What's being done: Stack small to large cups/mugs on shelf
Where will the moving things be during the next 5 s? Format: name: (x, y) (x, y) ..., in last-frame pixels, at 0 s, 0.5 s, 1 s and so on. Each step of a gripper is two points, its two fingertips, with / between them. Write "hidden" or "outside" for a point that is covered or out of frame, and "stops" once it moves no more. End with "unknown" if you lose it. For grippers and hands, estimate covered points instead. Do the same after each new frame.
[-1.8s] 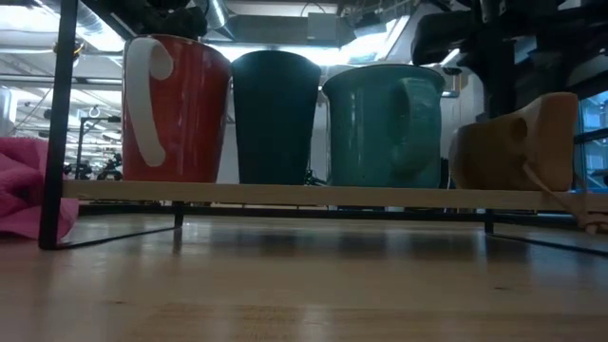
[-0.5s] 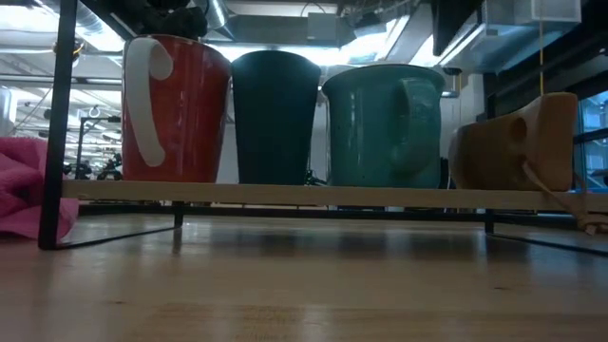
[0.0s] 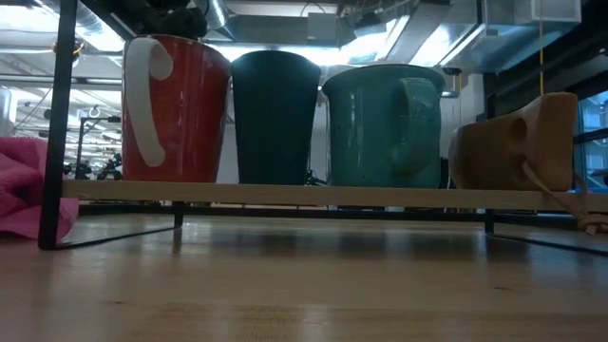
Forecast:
wooden shelf with black metal frame: (336, 182) (336, 182) (336, 182) (336, 182) (336, 182) (336, 182) (336, 182) (334, 182) (330, 182) (318, 182) (317, 182)
red mug with white handle: (174, 108) (174, 108) (174, 108) (174, 108) (174, 108) (174, 108) (174, 108) (170, 108) (164, 106) (148, 105) (148, 105)
dark teal plastic cup: (275, 115) (275, 115) (275, 115) (275, 115) (275, 115) (275, 115) (275, 115) (271, 114) (266, 113) (253, 112) (253, 112)
turquoise ceramic mug: (384, 125) (384, 125) (384, 125) (384, 125) (384, 125) (384, 125) (384, 125) (382, 125) (378, 123) (367, 123) (365, 123)
wooden cup with leather cord: (517, 148) (517, 148) (517, 148) (517, 148) (517, 148) (517, 148) (517, 148) (516, 148) (515, 146) (500, 144) (496, 146)
robot's right gripper: outside (383, 28)/(383, 28) (409, 88)/(409, 88) (440, 120)/(441, 120) (506, 128)/(507, 128) (575, 114)/(576, 115) (547, 154)/(548, 155) (559, 154)/(561, 155) (514, 142)/(515, 143) (497, 149)/(499, 150) (474, 151)/(475, 151)

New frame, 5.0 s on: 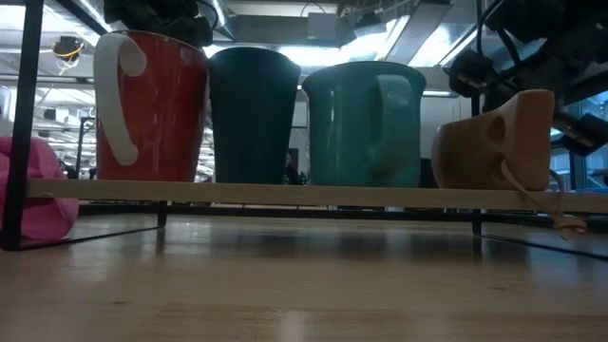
wooden shelf with black metal frame: (317, 182) (315, 182) (315, 182) (315, 182) (309, 182) (303, 182) stops
red mug with white handle: (148, 105) (146, 105) (146, 105) (146, 105) (139, 105) (132, 105) stops
dark teal plastic cup: (253, 112) (251, 112) (251, 112) (251, 112) (245, 112) (239, 112) stops
turquoise ceramic mug: (365, 123) (363, 123) (363, 123) (363, 123) (356, 123) (350, 124) stops
wooden cup with leather cord: (496, 146) (493, 146) (493, 146) (492, 146) (483, 145) (473, 145) stops
robot's left gripper: (216, 105)/(217, 101) (214, 106)/(215, 102) (214, 106)/(214, 102) (214, 106)/(214, 102) (214, 106)/(214, 102) (215, 102)/(215, 97) (216, 101)/(216, 97) (216, 101)/(216, 97) (219, 98)/(218, 93) (222, 91)/(220, 85) (221, 83)/(217, 76)
robot's right gripper: (474, 151)/(475, 151) (514, 134)/(515, 135) (529, 124)/(531, 125) (532, 142)/(533, 143) (515, 150)/(516, 150) (522, 163)/(523, 164) (515, 128)/(517, 128) (545, 72)/(546, 72) (517, 21)/(518, 22) outside (440, 3)/(442, 4)

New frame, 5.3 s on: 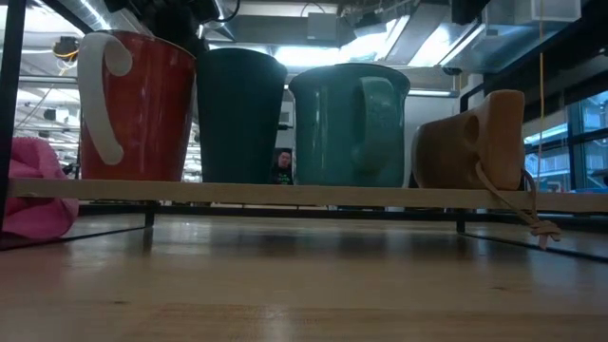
robot's left gripper: (218, 81)/(214, 73) (217, 81)/(213, 73) (218, 81)/(214, 73) (218, 81)/(214, 74) (218, 81)/(214, 74) (218, 81)/(214, 74) (227, 65)/(222, 56) outside outside outside outside
robot's right gripper: (459, 21)/(461, 22) (471, 32)/(474, 33) (478, 84)/(481, 84) (491, 93)/(493, 94) (503, 96)/(505, 96) (465, 91)/(467, 91) outside outside outside outside outside

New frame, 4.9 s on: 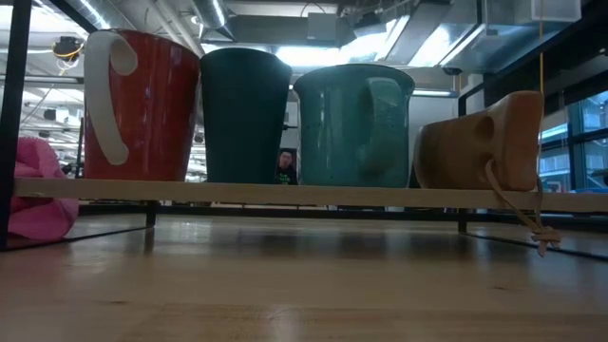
robot's left gripper: outside outside outside outside outside outside outside outside outside (176, 28)/(169, 18) (186, 63)/(180, 54)
robot's right gripper: outside outside outside outside outside outside outside outside outside outside (497, 18)/(496, 19)

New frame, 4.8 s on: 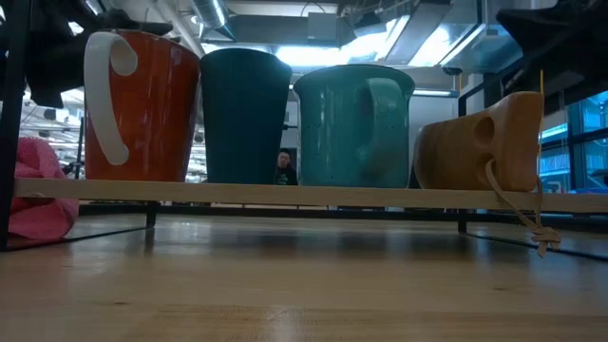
robot's left gripper: (184, 51)/(177, 42) (188, 87)/(183, 79) (189, 92)/(184, 84) stops
robot's right gripper: (499, 13)/(498, 14) (495, 24)/(494, 25) stops

